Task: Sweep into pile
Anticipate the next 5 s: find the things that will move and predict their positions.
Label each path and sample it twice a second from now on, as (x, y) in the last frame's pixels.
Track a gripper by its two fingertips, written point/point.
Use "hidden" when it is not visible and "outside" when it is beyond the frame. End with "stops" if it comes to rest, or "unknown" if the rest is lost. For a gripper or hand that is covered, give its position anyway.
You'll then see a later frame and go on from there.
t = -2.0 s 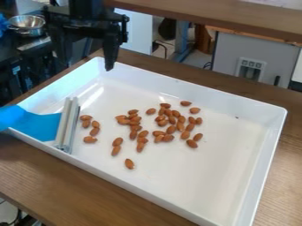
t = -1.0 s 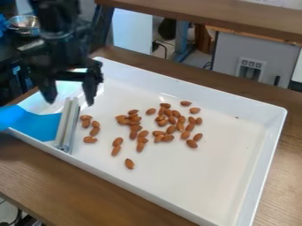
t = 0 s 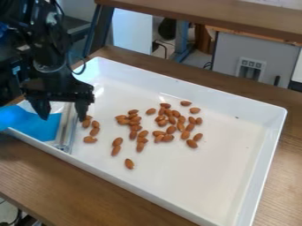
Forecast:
silver metal bar: (67, 125) (67, 125) (98, 125) (136, 126) (185, 132) (231, 142) (237, 133) (150, 116) (110, 139) (116, 159) (168, 163)
brown almonds: (151, 127) (151, 127) (161, 128) (174, 128) (200, 134) (231, 134) (238, 140) (238, 140) (238, 142) (239, 145) (243, 146)
white tray with blue tape: (156, 138) (156, 138) (156, 138) (156, 138) (156, 138) (156, 138) (158, 141) (158, 141) (157, 143) (157, 146) (158, 148)
black robot gripper: (45, 120)/(82, 122) (56, 125)/(79, 128) (89, 126)/(108, 128) (127, 125)/(146, 125) (175, 130)/(196, 129) (219, 138)/(241, 136) (224, 132)/(246, 130) (139, 117)/(160, 115) (98, 139)/(119, 139) (104, 156)/(125, 156) (157, 157)/(178, 155)

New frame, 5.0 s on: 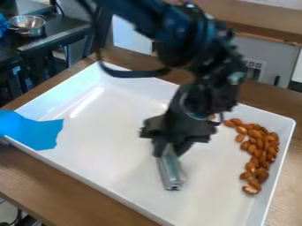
silver metal bar: (168, 163) (220, 149) (170, 110) (121, 110) (113, 114) (131, 114) (154, 122) (195, 131) (198, 115) (166, 114) (111, 123)
brown almonds: (243, 146) (246, 148) (246, 147) (246, 147) (246, 147) (246, 147) (247, 148) (253, 150) (256, 151) stops
black robot gripper: (157, 157)/(178, 155) (206, 144)/(227, 142) (157, 109)/(178, 107) (115, 105)/(132, 109) (109, 107)/(124, 115) (127, 108)/(142, 116) (151, 114)/(166, 123) (190, 124)/(206, 133) (192, 110)/(209, 118) (156, 111)/(178, 116) (97, 121)/(126, 124)

